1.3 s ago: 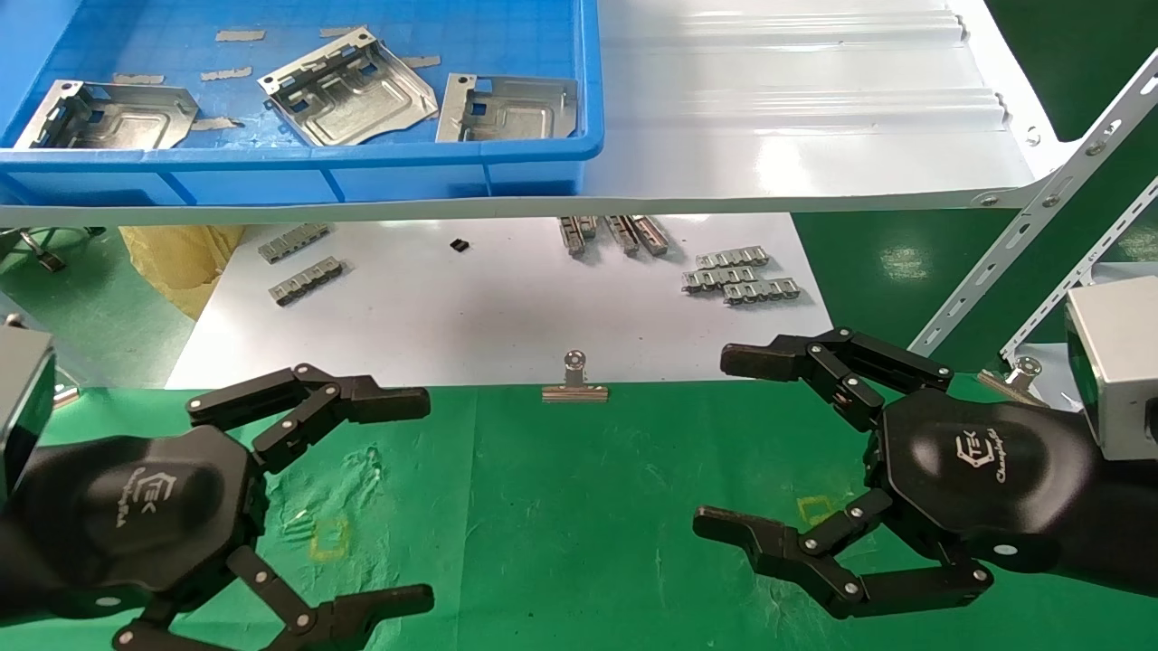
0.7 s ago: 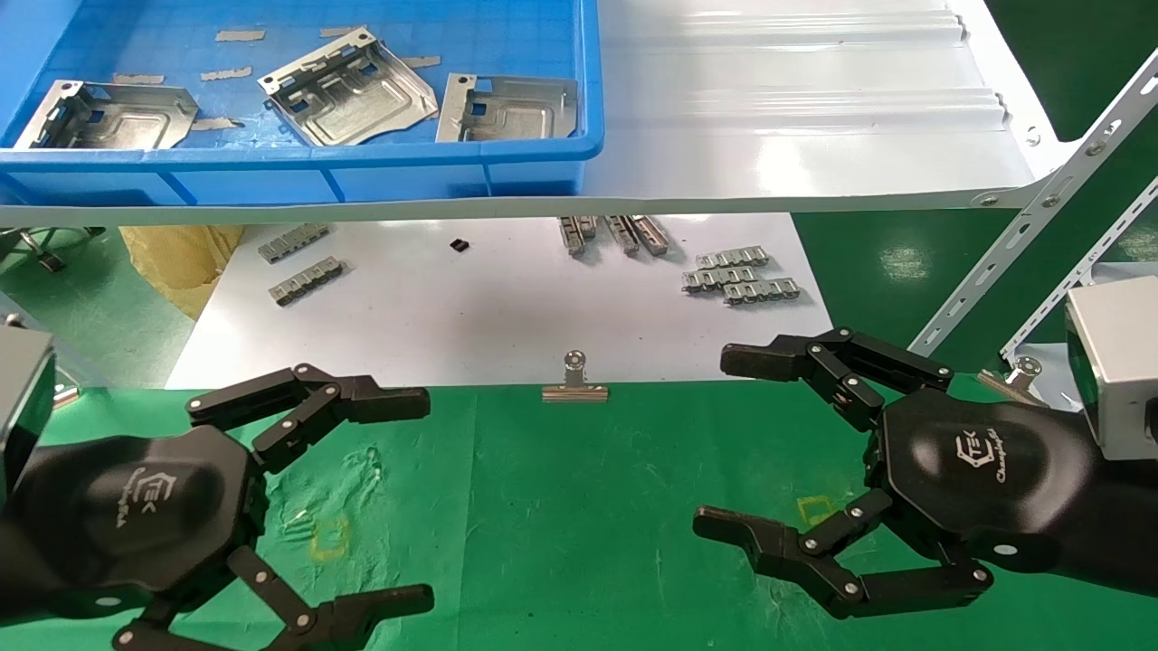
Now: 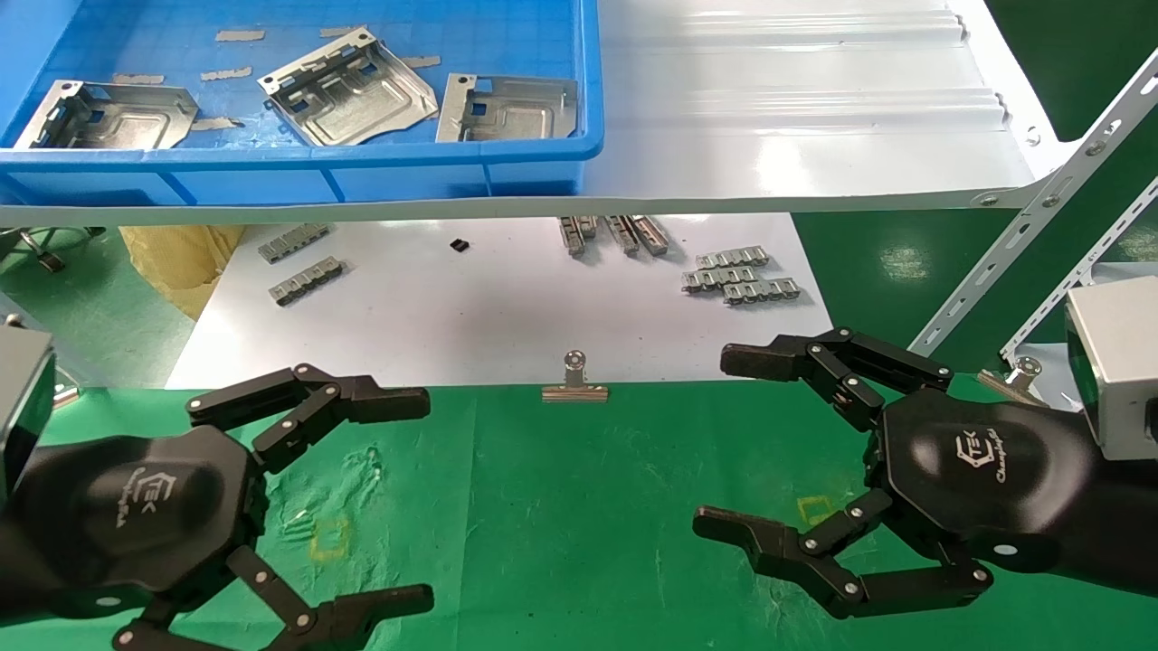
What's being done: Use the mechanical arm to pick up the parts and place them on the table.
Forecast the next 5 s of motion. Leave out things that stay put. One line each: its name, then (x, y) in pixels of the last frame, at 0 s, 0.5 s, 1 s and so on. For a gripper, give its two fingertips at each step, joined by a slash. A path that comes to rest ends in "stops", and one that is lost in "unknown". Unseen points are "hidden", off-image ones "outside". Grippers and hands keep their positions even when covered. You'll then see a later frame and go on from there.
stamped silver metal bracket: (349, 89) (349, 89) (349, 89) (349, 89) (349, 89) (349, 89) (351, 89) (352, 89) (352, 76) (365, 21) (408, 52)
robot's left gripper: (427, 573)/(423, 412) (427, 573)/(423, 412) (427, 573)/(423, 412) (428, 567)/(423, 404) (434, 184)/(393, 64) outside (374, 51)/outside (347, 77)/(304, 38) (337, 34)/(318, 18) outside outside
robot's right gripper: (707, 514)/(722, 352) (705, 511)/(720, 354) (693, 489)/(706, 367) (682, 451)/(689, 393) (681, 427)/(682, 414) (681, 424)/(682, 416) (681, 432)/(683, 410) (684, 461)/(693, 385) (698, 498)/(712, 361) (707, 514)/(721, 353) (707, 514)/(722, 352)

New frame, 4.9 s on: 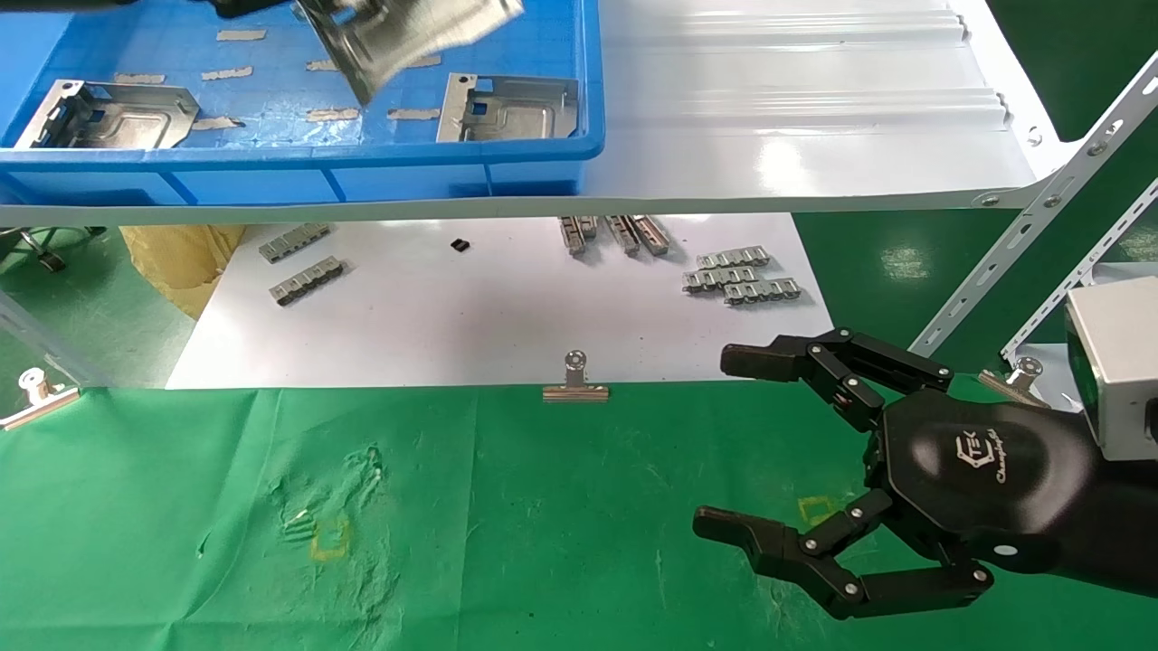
stamped silver metal bracket: (402, 11) (434, 219) (340, 544) (329, 538) (317, 532) (327, 530) stops
robot's left gripper: outside (412, 203)/(411, 185) (354, 451)/(357, 436) (332, 490)/(335, 476) (330, 478)/(332, 465) (344, 482)/(347, 451) (340, 480)/(337, 412) (368, 499)/(363, 401) (401, 510)/(394, 397) (421, 526)/(414, 398) (428, 561)/(423, 408)

